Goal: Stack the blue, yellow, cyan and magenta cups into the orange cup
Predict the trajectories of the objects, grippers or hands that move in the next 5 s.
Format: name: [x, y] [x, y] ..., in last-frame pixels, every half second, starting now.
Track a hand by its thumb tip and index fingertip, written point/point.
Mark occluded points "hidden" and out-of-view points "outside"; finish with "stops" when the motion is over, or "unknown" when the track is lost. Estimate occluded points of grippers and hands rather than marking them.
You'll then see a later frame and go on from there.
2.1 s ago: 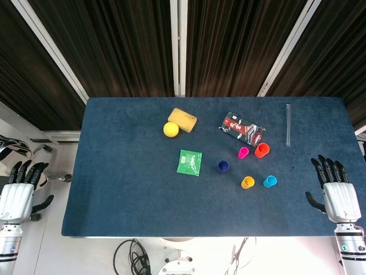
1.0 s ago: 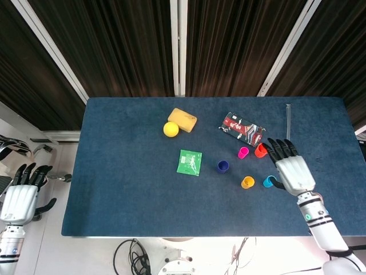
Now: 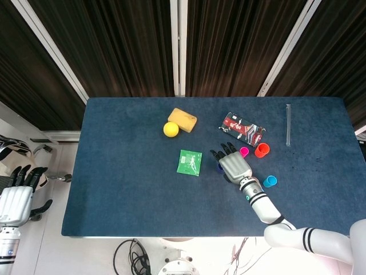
dark blue cup: [222, 167] [222, 167] [234, 156] [252, 140] [264, 145] [263, 148] hidden [262, 150] stops
right robot hand: [224, 174]/[210, 151] [224, 174]/[217, 159] [235, 163]/[230, 149] [253, 147]/[250, 132] [265, 151]/[264, 136] [266, 154]/[264, 135] [251, 163]/[244, 138] [250, 193]/[237, 168] [253, 191]/[243, 168] [249, 191]/[240, 172] [248, 188]/[242, 174]

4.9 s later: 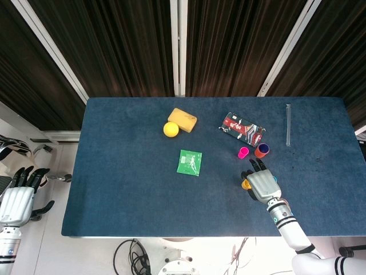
yellow cup: [248, 183] [249, 177] [266, 151] [265, 146] [264, 148] stops
cyan cup: [270, 182] hidden [270, 182] [270, 182] [270, 182] [270, 182] [270, 182] [270, 182] [270, 182] [270, 182] [272, 171]
right robot hand: [248, 190]/[242, 176] [249, 183]/[245, 168] [266, 157]/[264, 143] [265, 152]/[264, 137] [266, 155]/[264, 136] [268, 162]/[265, 130] [279, 188]/[272, 160] [276, 191]/[270, 169] [272, 189]/[267, 172] [269, 187]/[266, 175] [271, 177]/[268, 164]

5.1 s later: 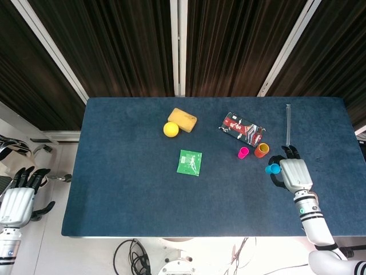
cyan cup: [273, 169] [268, 151] [264, 147] hidden hidden hidden hidden hidden hidden [263, 149] [263, 149]
magenta cup: [243, 153] [243, 153] [243, 153] [243, 153] [243, 153] [243, 153] [243, 152] [243, 151] [255, 145] [269, 144] [265, 147]
right robot hand: [271, 175]/[269, 162] [267, 157]/[265, 144] [264, 153]/[261, 138] [256, 156]/[252, 136] [247, 159]/[242, 139] [244, 160]/[241, 144] [245, 158]/[242, 144] [245, 156]/[242, 143] [256, 150]/[255, 137] [270, 149]/[269, 136] [267, 152]/[266, 130]

